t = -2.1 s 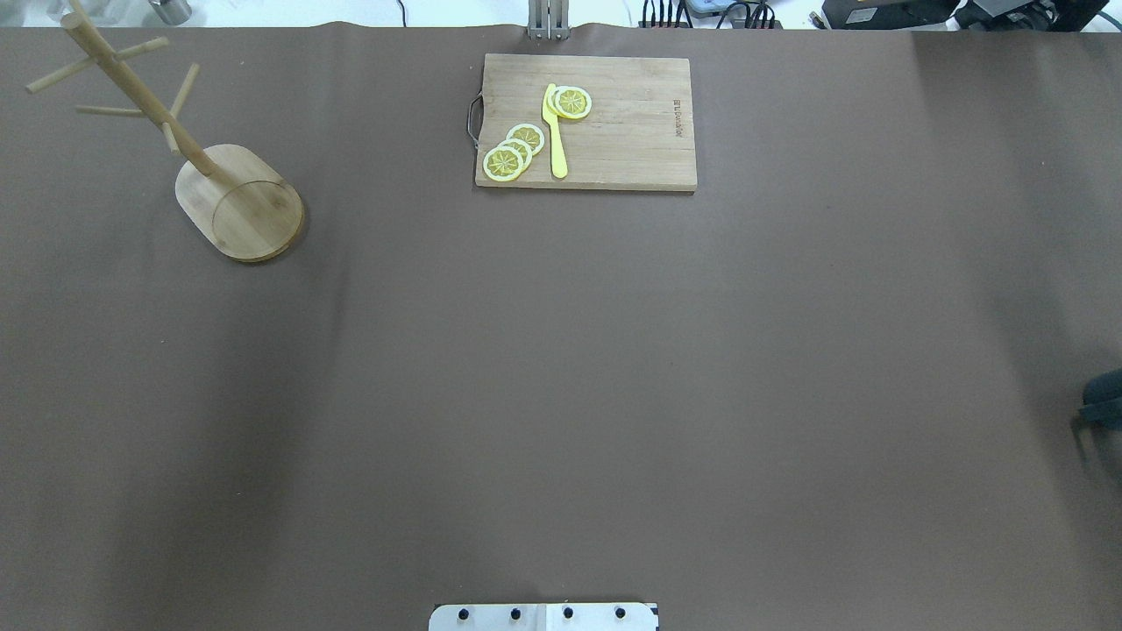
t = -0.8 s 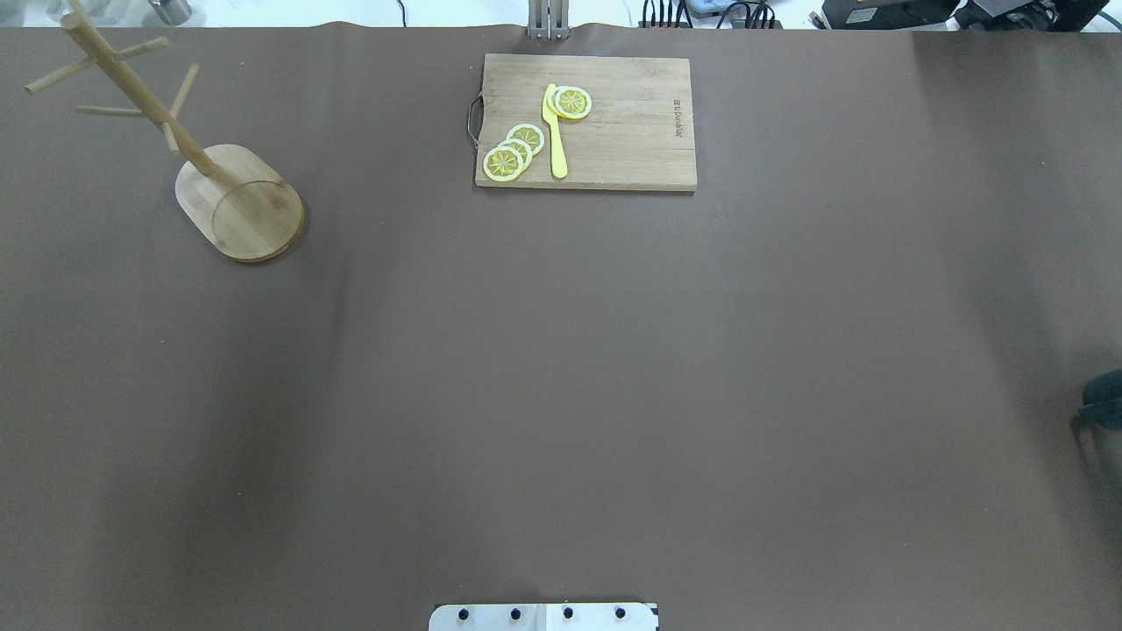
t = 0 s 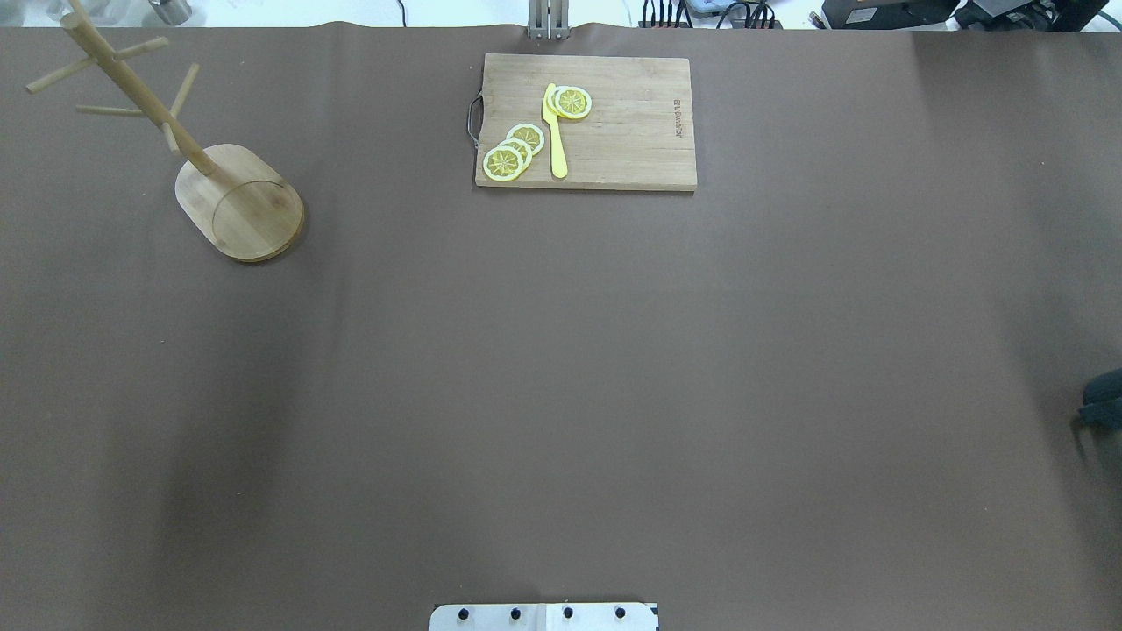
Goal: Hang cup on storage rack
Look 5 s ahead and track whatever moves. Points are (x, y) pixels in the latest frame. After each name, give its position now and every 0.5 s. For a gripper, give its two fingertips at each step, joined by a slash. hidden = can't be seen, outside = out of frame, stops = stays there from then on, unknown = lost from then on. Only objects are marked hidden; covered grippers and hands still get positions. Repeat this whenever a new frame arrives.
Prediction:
dark teal mug: (1110, 400) (1110, 400) (1110, 399) (1108, 393) (1097, 353) (1033, 255) (908, 201) (756, 182) (663, 222) (589, 270) (552, 298)
robot's right gripper: outside outside outside outside outside (1088, 239)/(1091, 239) (944, 173)/(947, 173) (794, 175)/(797, 175) (698, 220)/(701, 220) (616, 270)/(619, 270) (573, 302)/(576, 303)

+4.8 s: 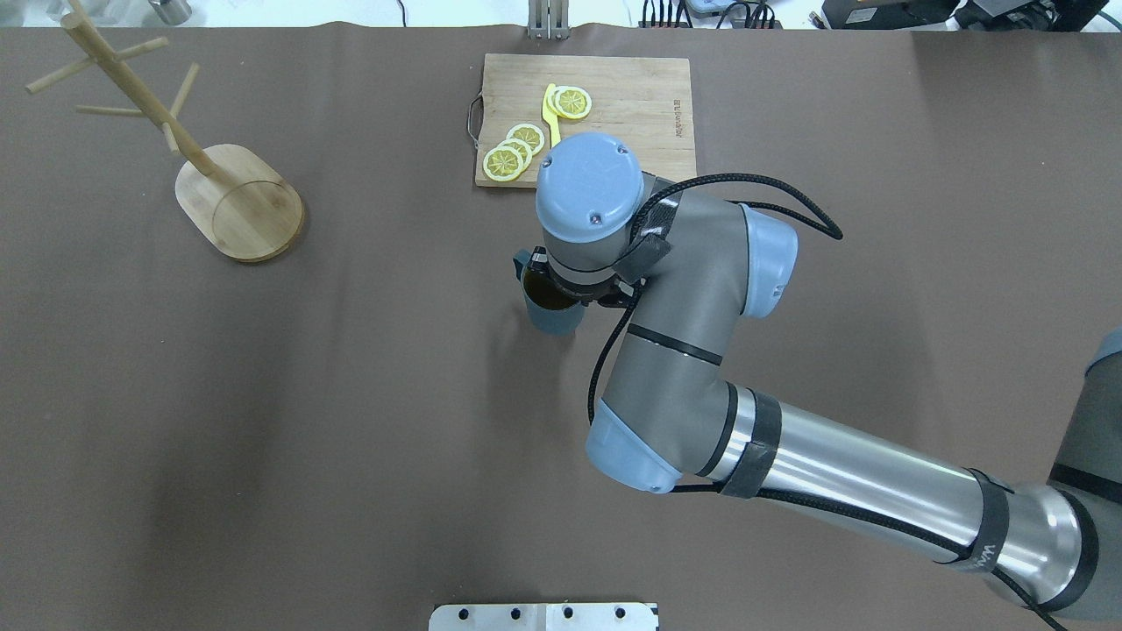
robot's left gripper: outside outside outside outside outside (39, 125)/(82, 152) (266, 164)/(308, 198) (381, 212)/(423, 249) (426, 238)/(464, 274) (463, 273)/(493, 308) (496, 275)/(521, 306)
robot's right gripper: (583, 295)/(586, 296) (562, 295)/(581, 302) (542, 254)/(607, 272) (624, 181)/(697, 192) (783, 139)/(855, 139) (966, 147)/(1037, 139) (1120, 191)/outside outside outside stops

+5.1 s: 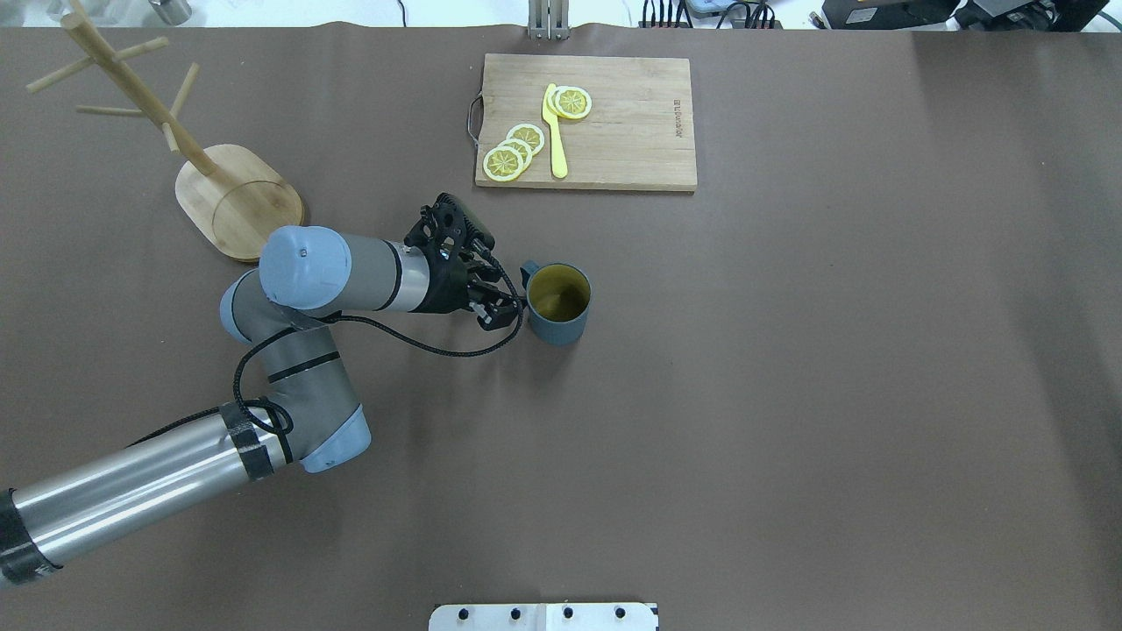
dark teal mug: (558, 301) (561, 301) (563, 301) (566, 301) (572, 301) (572, 304) (573, 309) (549, 252) (525, 195) (498, 141) (465, 94)
robot's left gripper: (499, 275)/(523, 305) (511, 269)/(530, 292) (508, 261)/(528, 284) (515, 261)/(535, 283) (526, 260)/(545, 282) (537, 270)/(547, 282) (546, 279)/(548, 281) (537, 247)/(539, 249) (501, 184)/(503, 185) (450, 144)/(452, 143) (426, 116)/(428, 114)

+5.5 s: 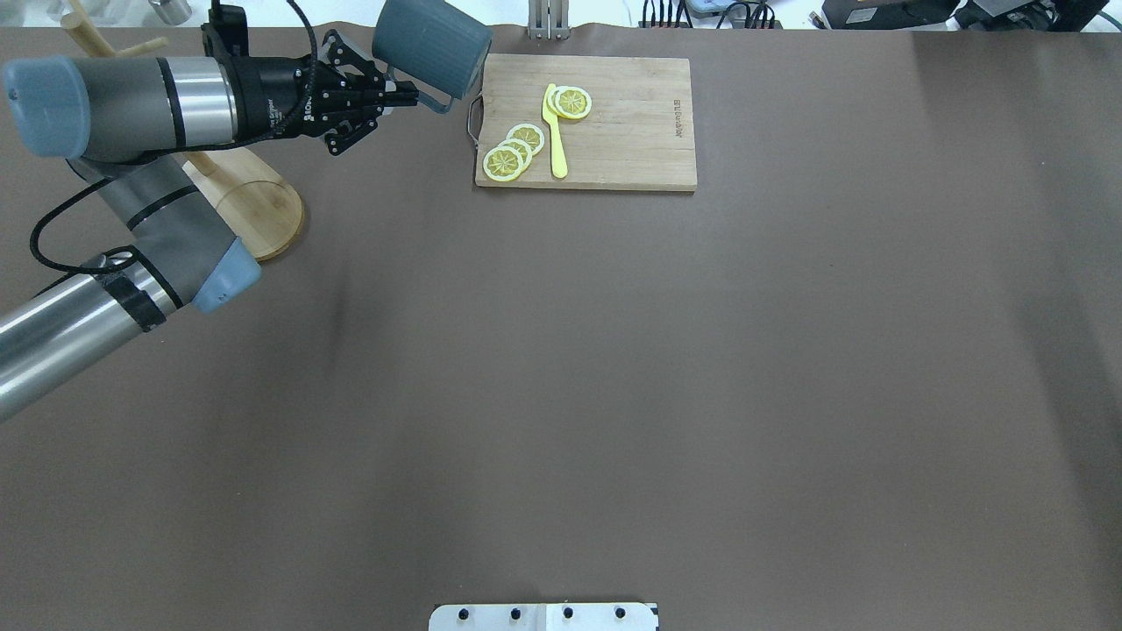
dark teal mug: (431, 47) (393, 25) (340, 21) (285, 31) (240, 40) (204, 48) (184, 48) (188, 41) (197, 32) (192, 26) (182, 29)
robot's left gripper: (413, 94)/(414, 91) (401, 69)/(400, 65) (366, 80)/(364, 77) (312, 85)/(310, 81) (272, 92)/(269, 89) (239, 102)/(237, 100) (225, 100)/(223, 98) (230, 93)/(227, 90) (242, 78)/(240, 76) (237, 70)/(234, 68) (224, 76)/(221, 73)

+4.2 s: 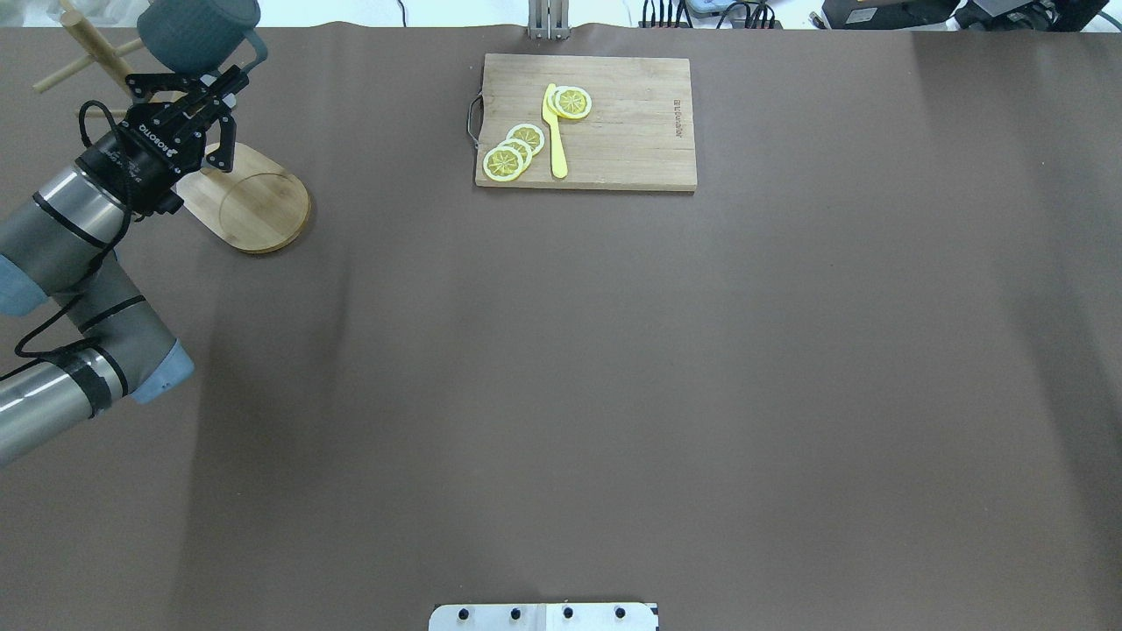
dark teal mug: (200, 28) (186, 25) (180, 34) (173, 45) (166, 52) stops
robot's left gripper: (244, 74)/(241, 71) (229, 69)/(226, 67) (221, 84)/(219, 81) (215, 96)/(212, 93) (210, 102)/(207, 100) (220, 114)/(198, 94) (232, 136)/(171, 78) (237, 116)/(170, 52) (268, 142)/(200, 72) (309, 211)/(259, 157) (298, 235)/(272, 203)

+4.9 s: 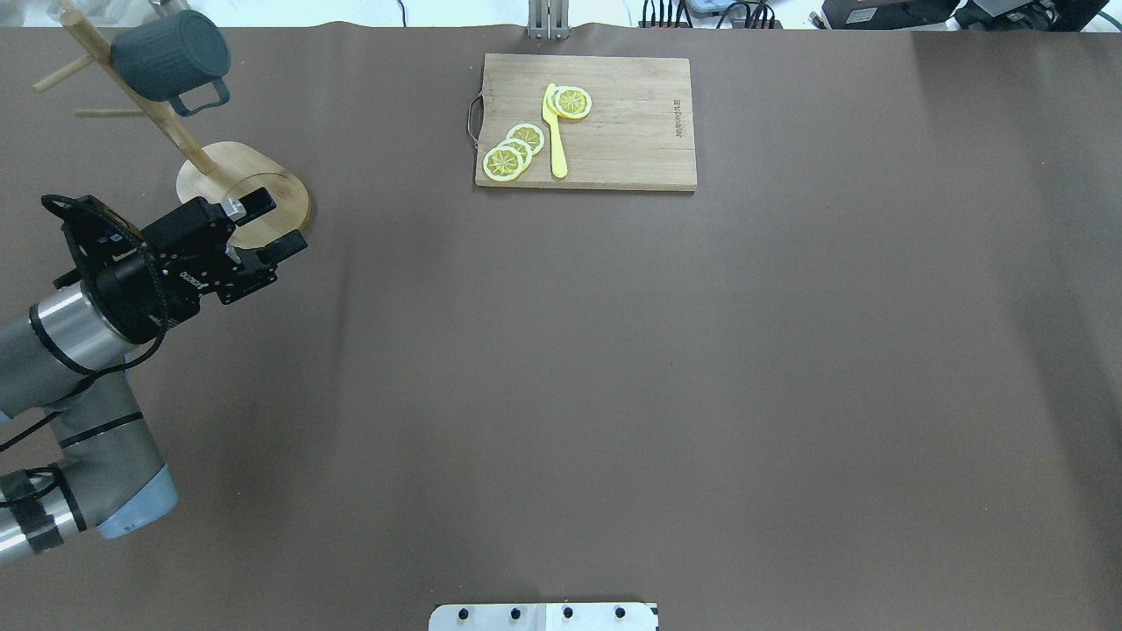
robot's left gripper: (301, 234)/(272, 199) (268, 239)/(272, 236) (243, 238)/(280, 266) (195, 225)/(247, 270) (117, 179)/(176, 234) outside/(16, 186) outside outside outside outside outside

